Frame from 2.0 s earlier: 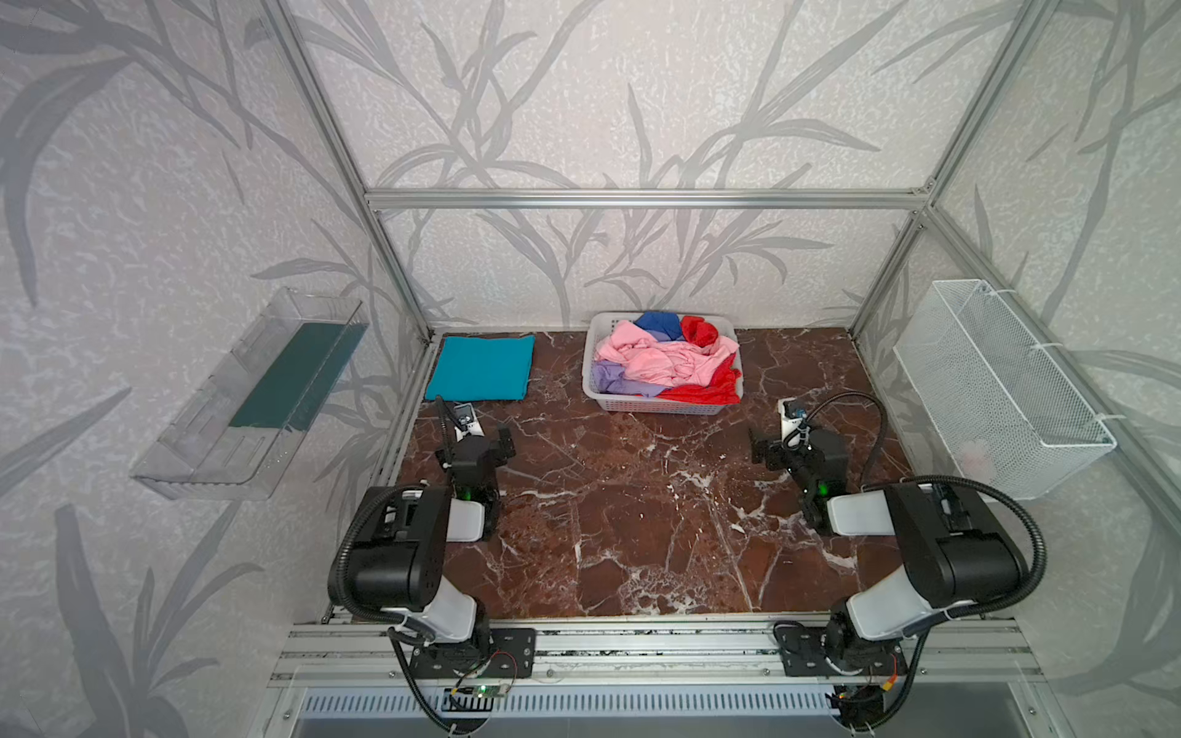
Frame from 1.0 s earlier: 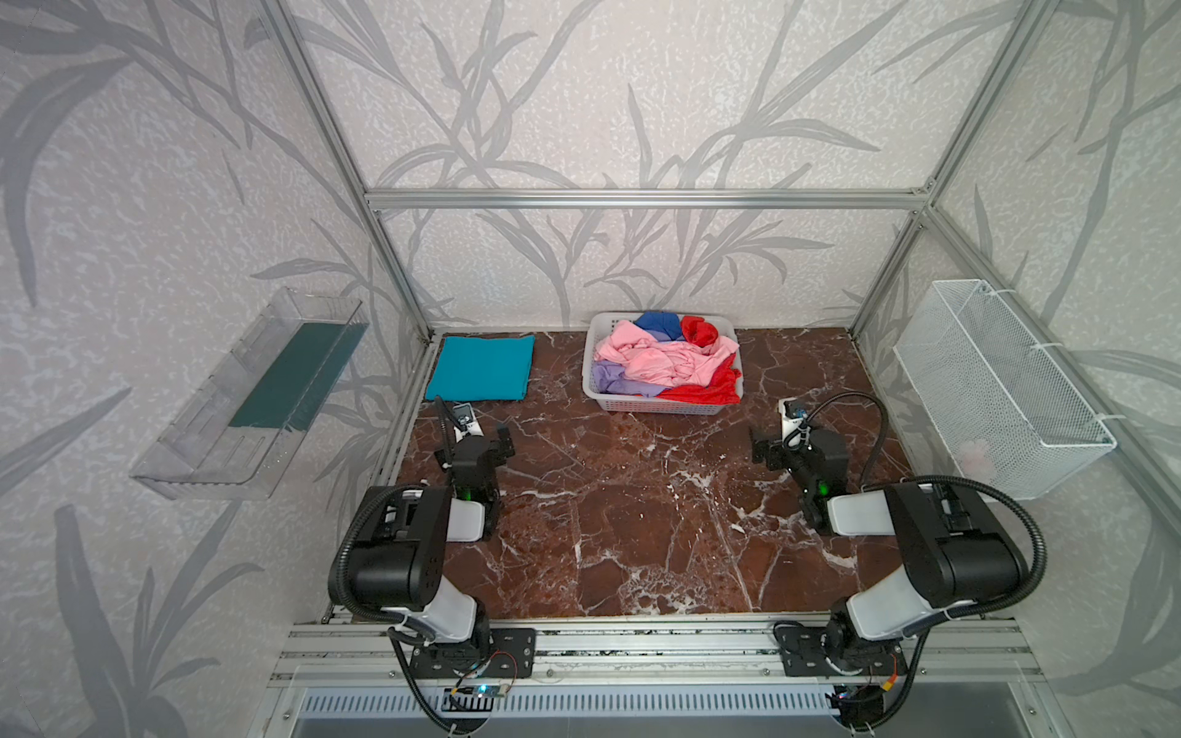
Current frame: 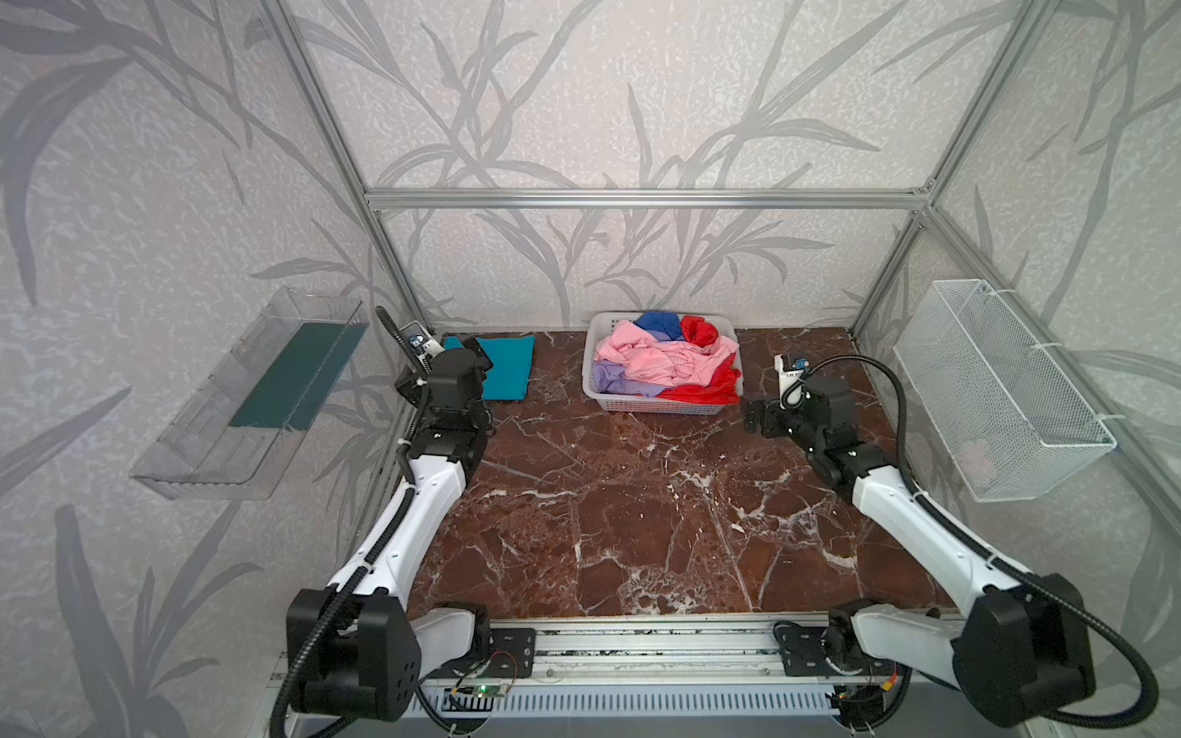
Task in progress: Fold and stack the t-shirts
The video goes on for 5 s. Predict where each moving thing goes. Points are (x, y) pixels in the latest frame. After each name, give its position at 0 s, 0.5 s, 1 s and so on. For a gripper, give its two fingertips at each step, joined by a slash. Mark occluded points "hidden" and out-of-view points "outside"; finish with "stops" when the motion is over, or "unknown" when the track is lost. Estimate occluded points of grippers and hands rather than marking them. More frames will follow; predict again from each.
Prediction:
pink t-shirt: (664, 358) (664, 358) (668, 360) (696, 389) (729, 406) (736, 404) (740, 395) (785, 379) (776, 398) (751, 393) (687, 376)
white plastic laundry basket: (662, 363) (662, 363) (664, 367) (699, 394) (742, 411) (742, 409) (745, 407) (788, 393) stops
red t-shirt: (707, 371) (707, 371) (708, 372) (725, 414) (746, 448) (757, 443) (761, 440) (802, 421) (788, 426) stops
purple t-shirt: (627, 375) (627, 375) (629, 376) (666, 386) (714, 391) (717, 389) (728, 385) (773, 371) (765, 372) (767, 374) (773, 378)
dark blue t-shirt: (659, 327) (659, 327) (662, 328) (708, 357) (772, 389) (777, 391) (782, 385) (830, 378) stops
robot's left gripper: (411, 367)/(458, 338) (453, 393)/(495, 366) (547, 402)/(575, 391) (602, 393)/(631, 386) (652, 371)/(681, 365) (577, 348)/(607, 339) (546, 392)/(576, 382) (555, 394)/(584, 384) stops
robot's right gripper: (742, 398)/(787, 393) (733, 392)/(754, 397) (734, 388)/(739, 391) (735, 448)/(748, 454) (722, 497)/(763, 491) (679, 464)/(716, 444) (691, 436)/(698, 433) (707, 418)/(733, 411) (746, 365)/(784, 364) (755, 384)/(756, 384) (697, 328)/(698, 327)

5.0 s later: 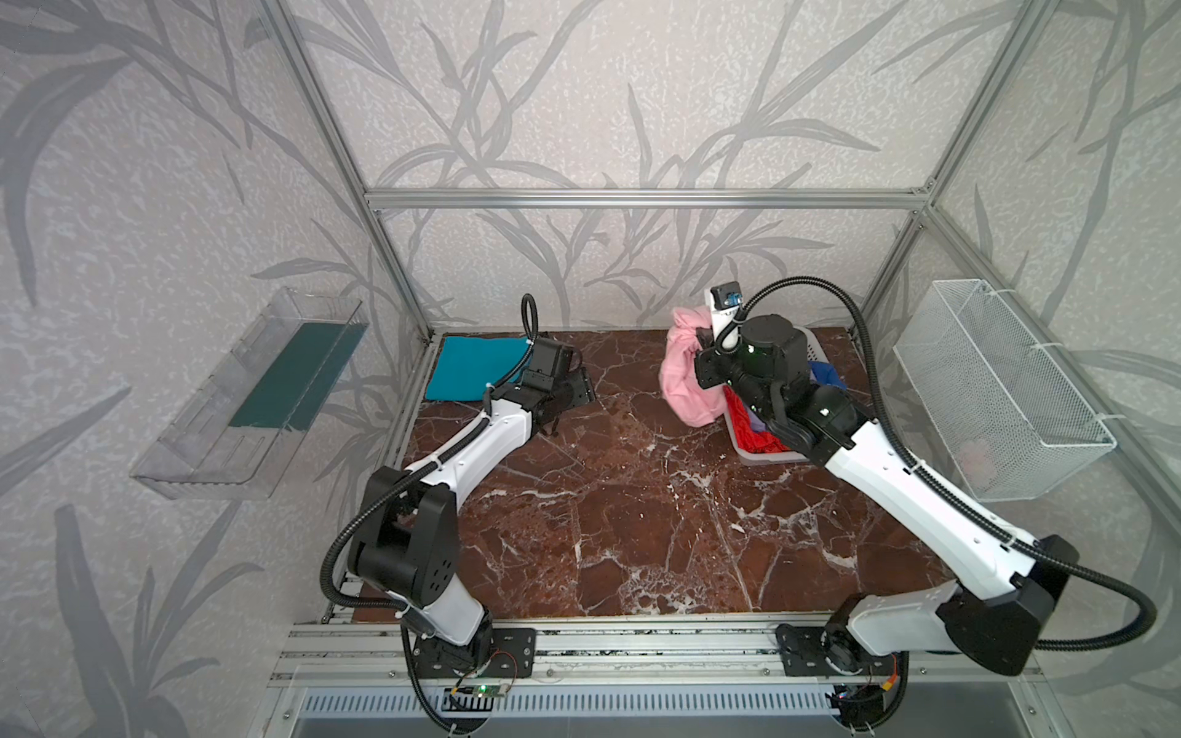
pink t-shirt: (690, 371) (635, 443) (644, 467) stops
white plastic laundry basket: (782, 395) (782, 395) (782, 395) (799, 384) (825, 370) (839, 359) stops
red t-shirt: (790, 423) (794, 419) (794, 419) (810, 408) (836, 392) (850, 379) stops
purple t-shirt: (773, 378) (777, 378) (775, 378) (792, 368) (817, 354) (831, 344) stops
dark blue t-shirt: (823, 378) (823, 378) (823, 378) (841, 369) (868, 358) (879, 348) stops
robot's left gripper: (558, 392)/(588, 383) (547, 386)/(578, 376) (552, 395)/(583, 385) (555, 401)/(585, 392) (561, 397)/(591, 388) (565, 403)/(596, 393) (574, 407)/(616, 397) (566, 425)/(608, 418) (569, 427)/(610, 421) (562, 430)/(605, 425) (564, 434)/(604, 429)
robot's right gripper: (702, 330)/(704, 329) (648, 373)/(684, 354) (717, 425)/(751, 410) (744, 413)/(750, 411) (775, 392)/(780, 391) (773, 380)/(791, 376) (749, 392)/(781, 385) (747, 398)/(761, 395) (766, 410)/(788, 405) (741, 407)/(763, 401) (708, 441)/(741, 434)

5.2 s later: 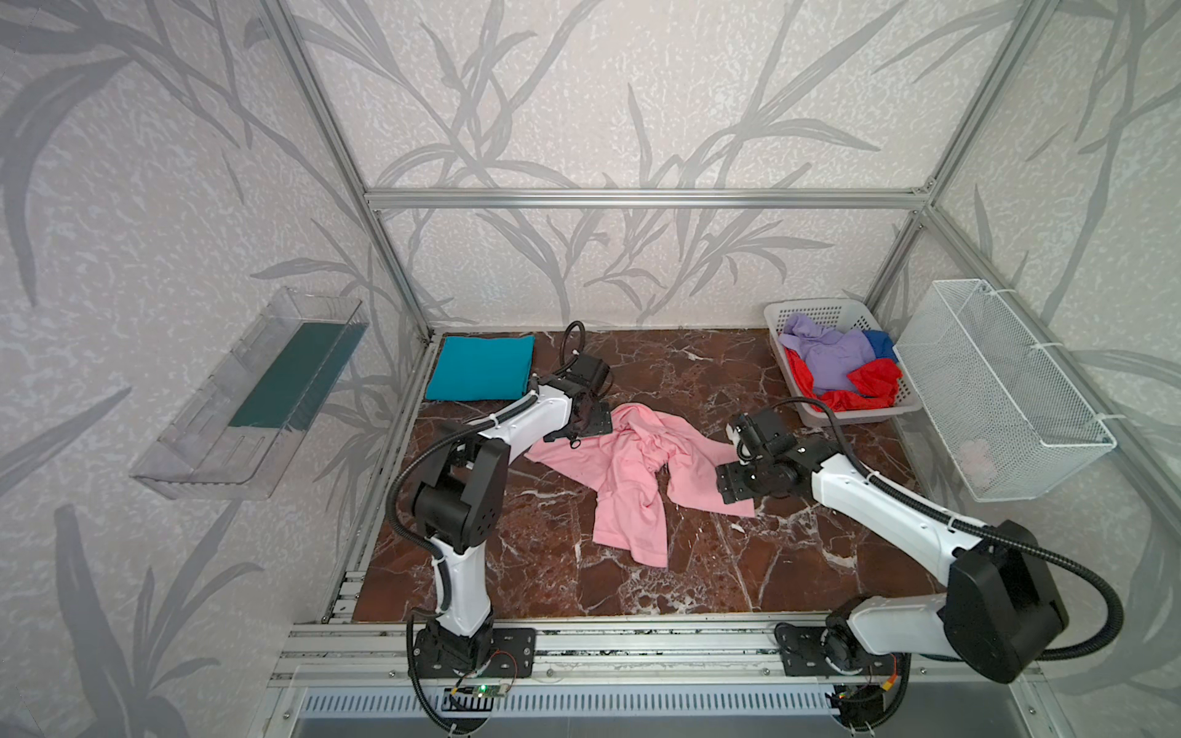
pink t-shirt: (644, 467) (642, 466) (637, 464) (638, 459) (638, 452) (631, 442) (596, 426) (589, 424) (612, 403) (648, 382) (628, 463)
robot's left gripper: (559, 432)/(601, 426) (584, 504)/(631, 512) (592, 534)/(618, 538) (603, 507)/(635, 508) (636, 517)/(637, 517) (601, 360)/(601, 360) (581, 357)/(581, 357) (564, 356)/(564, 356) (582, 271)/(582, 271) (618, 246)/(619, 246) (575, 397)/(575, 397)
robot's right gripper: (719, 486)/(755, 478) (711, 505)/(740, 502) (719, 469)/(719, 469) (729, 417)/(729, 417) (746, 340)/(746, 340) (712, 412)/(746, 404) (658, 462)/(695, 445) (653, 464)/(653, 464) (732, 332)/(732, 332) (718, 362)/(718, 362) (557, 566)/(565, 544)

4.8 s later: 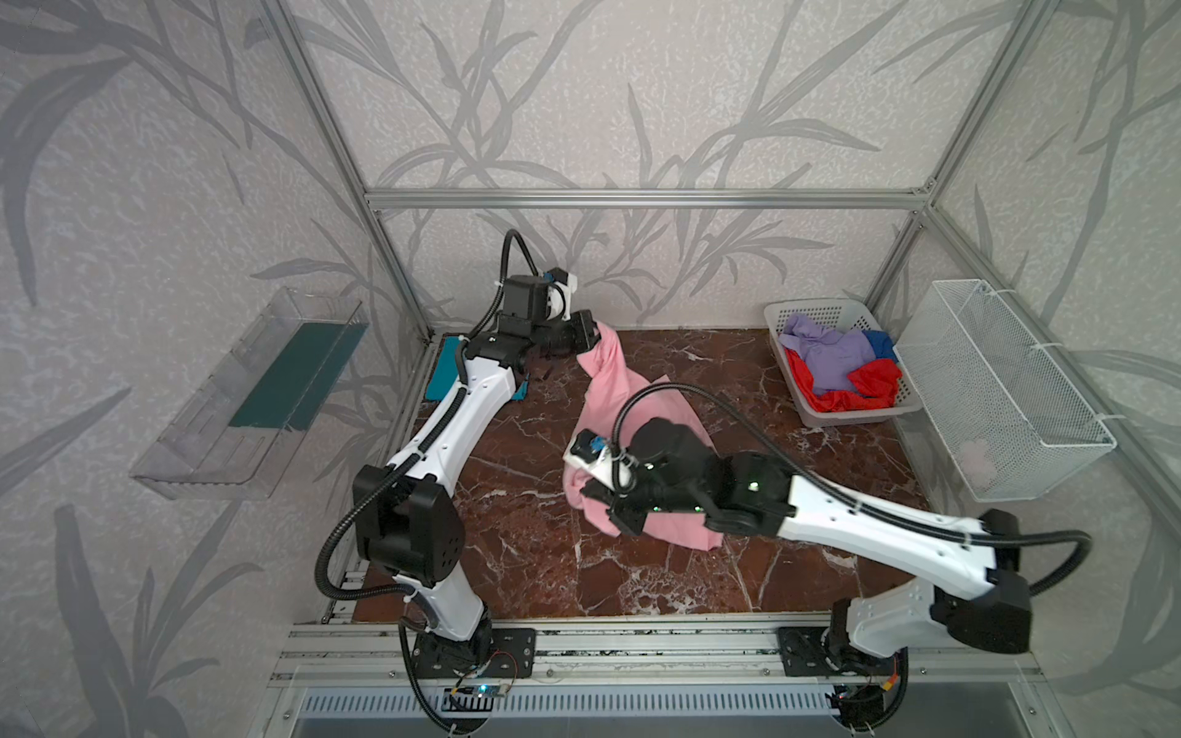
pink t-shirt: (635, 452) (620, 476) (613, 487) (613, 487) (615, 482) (631, 446) (633, 424) (622, 443) stops
robot's left gripper: (605, 327)/(605, 327) (554, 408)/(568, 400) (492, 427)/(526, 415) (502, 575)/(536, 558) (525, 550)/(526, 550) (542, 461)/(542, 461) (528, 435)/(528, 435) (523, 452)/(524, 452) (513, 441)/(539, 432) (492, 523)/(519, 513) (510, 507)/(524, 501)
robot's right gripper: (584, 491)/(584, 490) (556, 534)/(572, 506) (679, 472)/(716, 459) (720, 540)/(756, 536) (728, 518)/(729, 518) (742, 453)/(742, 453) (759, 427)/(759, 427) (768, 430)/(768, 430) (757, 423)/(758, 423) stops

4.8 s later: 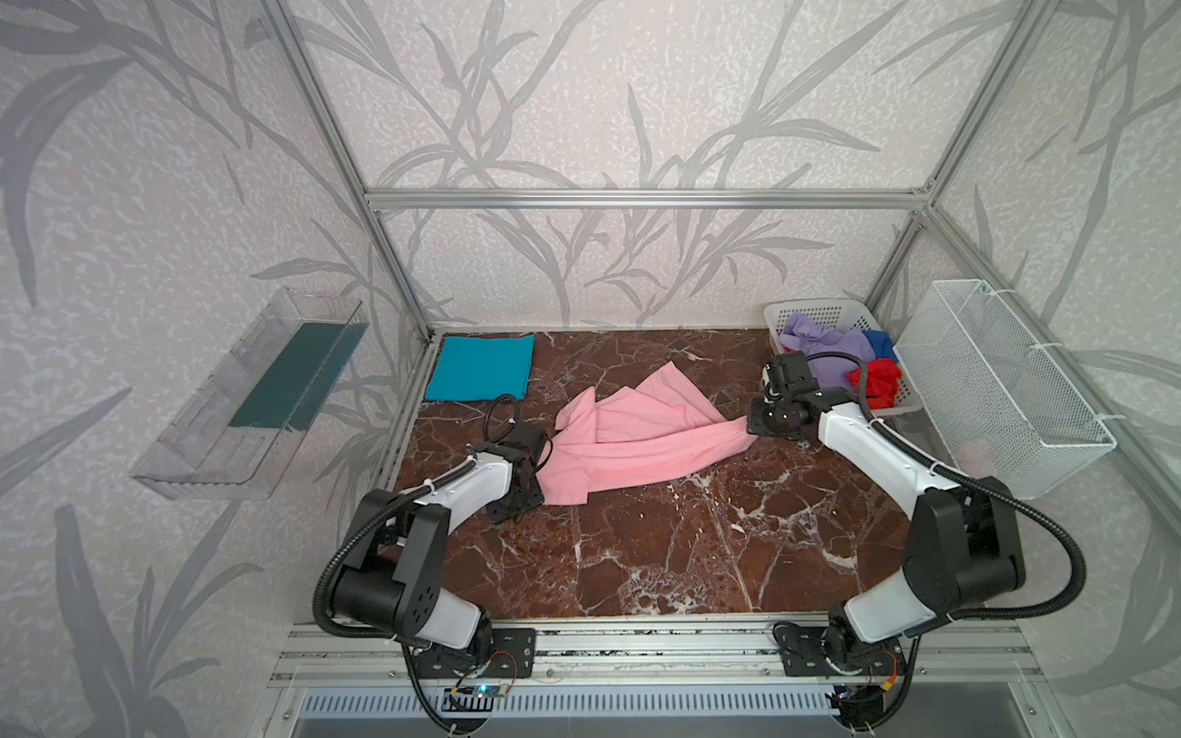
pink t-shirt: (622, 441) (623, 441) (624, 441) (625, 440) (628, 438) (631, 435) (622, 290) (626, 368) (638, 454) (642, 448) (643, 443)
robot's left gripper: (504, 515)/(525, 506) (517, 501)/(517, 501) (504, 492)/(518, 485) (508, 504)/(525, 495) (519, 496)/(519, 496) (540, 416)/(540, 416) (493, 161)/(494, 160) (475, 332)/(475, 332) (499, 515)/(499, 514) (502, 511)/(502, 511) (510, 478)/(510, 477)
robot's right gripper: (758, 421)/(759, 422) (760, 420)/(760, 420) (763, 421)/(763, 421) (765, 420)/(765, 420) (767, 423)/(767, 423) (739, 429)/(739, 429) (740, 218)/(741, 218) (770, 348)/(771, 348) (787, 503)/(787, 503) (791, 505)/(792, 505) (788, 486)/(788, 487)

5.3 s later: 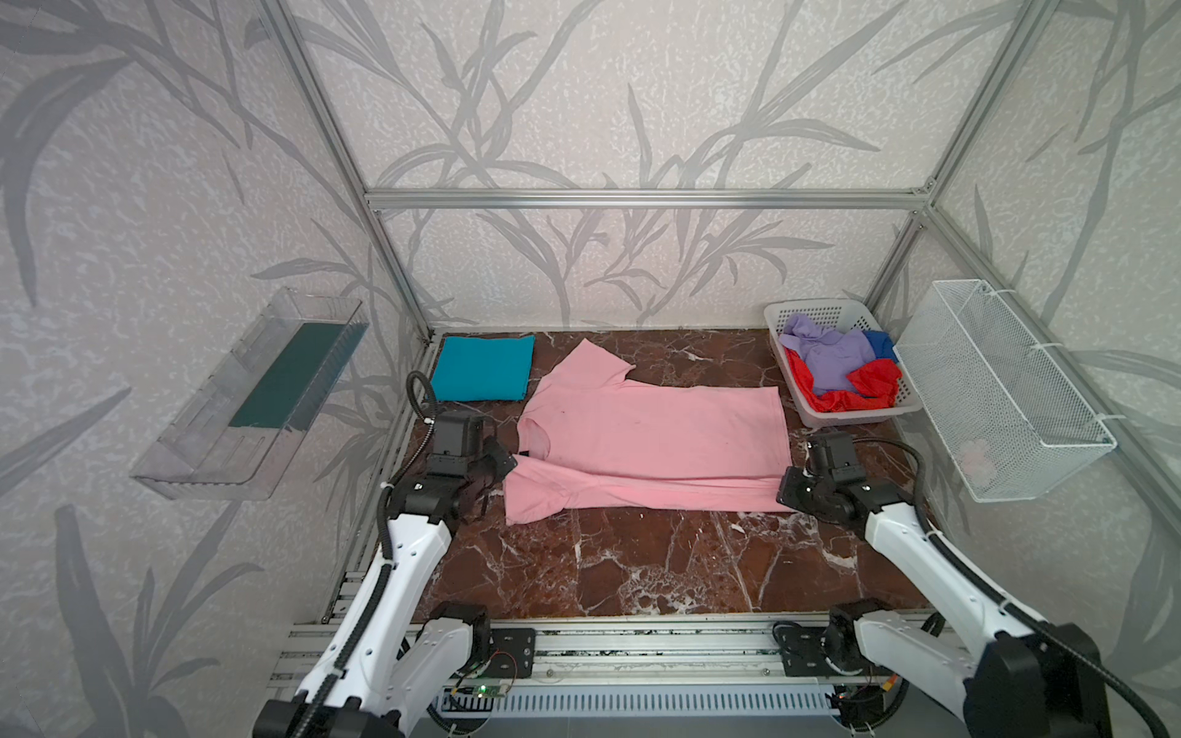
pink t-shirt: (642, 441) (644, 450) (644, 448) (644, 446) (644, 446) (644, 446) (646, 448) (659, 457) stops
robot's left gripper: (500, 457)/(501, 456) (490, 488)/(490, 487) (503, 468)/(503, 467) (512, 440)/(516, 438) (510, 416)/(520, 410) (520, 490)/(530, 485) (516, 514)/(518, 513) (511, 516)/(511, 516) (510, 515)/(517, 511) (540, 490)/(566, 480) (565, 480)/(565, 480)
robot's right gripper: (787, 490)/(787, 490) (797, 529)/(797, 529) (780, 514)/(780, 515) (775, 477)/(796, 490) (790, 453)/(812, 463) (782, 503)/(806, 514) (794, 508)/(794, 508) (819, 524)/(820, 524) (800, 532)/(826, 550) (801, 494)/(831, 506) (799, 496)/(830, 508)

